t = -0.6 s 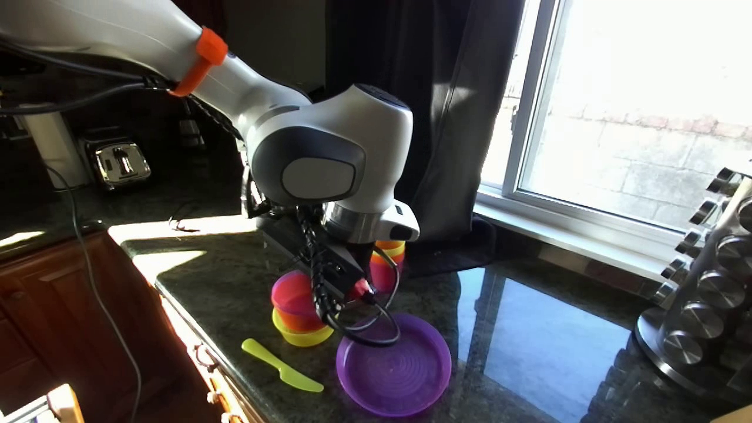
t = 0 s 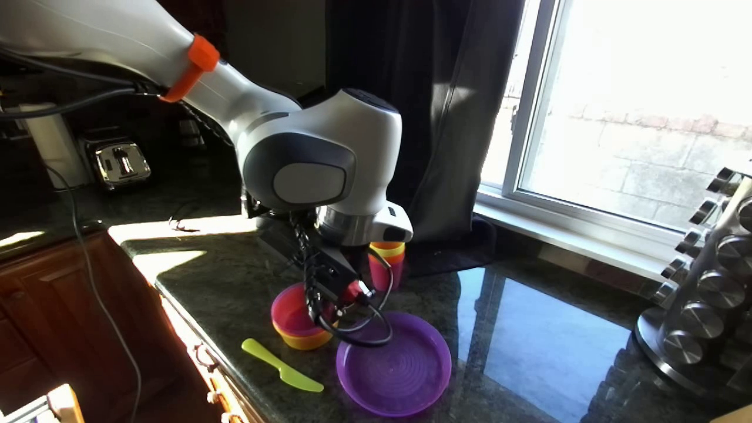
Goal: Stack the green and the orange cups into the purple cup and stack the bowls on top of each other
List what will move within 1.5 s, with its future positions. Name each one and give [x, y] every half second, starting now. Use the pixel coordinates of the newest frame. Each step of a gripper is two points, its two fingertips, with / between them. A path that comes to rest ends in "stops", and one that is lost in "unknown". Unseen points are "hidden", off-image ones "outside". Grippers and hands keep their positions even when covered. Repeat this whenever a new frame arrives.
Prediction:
gripper: [335, 320]/[324, 312] [349, 314]/[317, 289] [361, 277]/[322, 249] [386, 232]/[343, 209]

